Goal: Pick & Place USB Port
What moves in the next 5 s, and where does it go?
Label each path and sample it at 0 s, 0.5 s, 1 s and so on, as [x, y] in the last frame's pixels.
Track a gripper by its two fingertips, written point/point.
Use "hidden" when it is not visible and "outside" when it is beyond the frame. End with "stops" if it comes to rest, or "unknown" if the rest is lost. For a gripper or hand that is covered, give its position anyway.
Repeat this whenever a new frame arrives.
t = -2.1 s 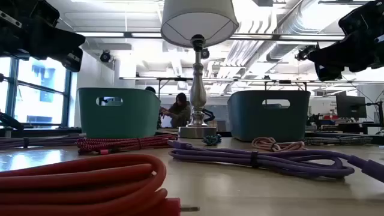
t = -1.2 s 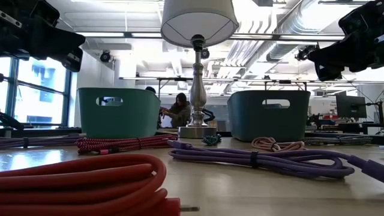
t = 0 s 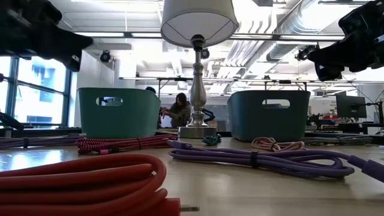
robot's left gripper: [91, 45]/[91, 45] [98, 51]/[98, 51] [97, 55]/[97, 55] [95, 54]/[95, 54] stops
robot's right gripper: [309, 56]/[309, 56] [303, 41]/[303, 41] [309, 32]/[308, 33] [309, 1]/[302, 7] [314, 32]/[310, 32] [344, 49]/[333, 50] [363, 87]/[346, 83] [363, 100]/[346, 98] [349, 100]/[336, 101] [351, 110]/[338, 111] [353, 121]/[340, 120]

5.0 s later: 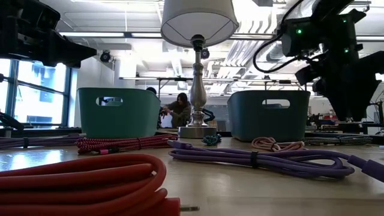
robot's right gripper: [355, 121]/[341, 120] [346, 121]/[337, 119] [335, 121]/[333, 119] [341, 131]/[335, 128] [333, 131]/[329, 127] [332, 132]/[330, 129] [340, 133]/[333, 128] [332, 126]/[326, 121] [350, 109]/[340, 107] [314, 106]/[313, 99] [299, 100]/[302, 92]

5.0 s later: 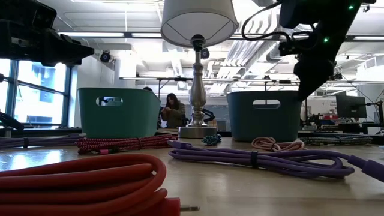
dark green plastic basket: [265, 116] [260, 117] [260, 117] [260, 117] [260, 117] [258, 117] [251, 116] stops
robot's right gripper: [298, 100]/[302, 92] [303, 100]/[308, 91] [306, 92]/[313, 83] [298, 94]/[308, 87] [306, 98]/[316, 90] [293, 108]/[304, 102] [308, 113]/[318, 105] [339, 121]/[340, 116] [348, 123]/[339, 120] [357, 137]/[346, 131] [337, 130]/[326, 125]

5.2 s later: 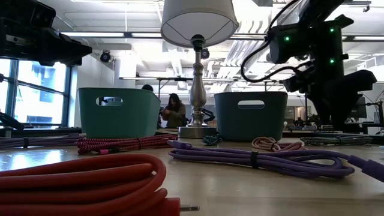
black and white braided cable: [337, 140] [337, 140] [337, 140] [337, 140] [339, 141] [341, 140] [340, 121] [321, 87] [257, 52] hidden hidden
robot's right gripper: [336, 129]/[324, 124] [335, 131]/[323, 126] [336, 133]/[324, 128] [336, 133]/[324, 129] [343, 146]/[330, 140] [338, 150]/[336, 149] [341, 138]/[340, 138] [304, 79]/[304, 79] [245, 51]/[246, 51] [243, 69]/[248, 69] [223, 58]/[227, 57]

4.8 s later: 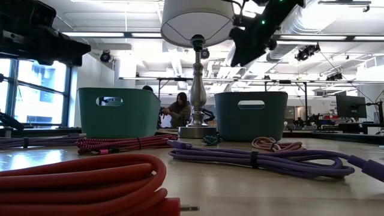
robot's left gripper: [87, 50]/[87, 50] [88, 50]/[88, 50] [84, 48]/[84, 48] [84, 46]/[84, 46] [83, 14]/[82, 14] outside outside outside outside outside outside
robot's right gripper: [231, 65]/[239, 64] [225, 41]/[222, 43] [266, 8]/[248, 8] [377, 18]/[323, 23] outside outside outside outside [354, 104]/[352, 103] outside outside

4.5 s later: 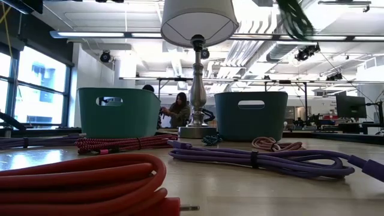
green coiled cable: [292, 13] hidden hidden [159, 2] [150, 3] [145, 5] [146, 5] [148, 7] [127, 13] [116, 32] [120, 62]
robot's left gripper: outside outside outside outside outside outside outside outside outside [130, 33]/[130, 33] [131, 71]/[131, 71]

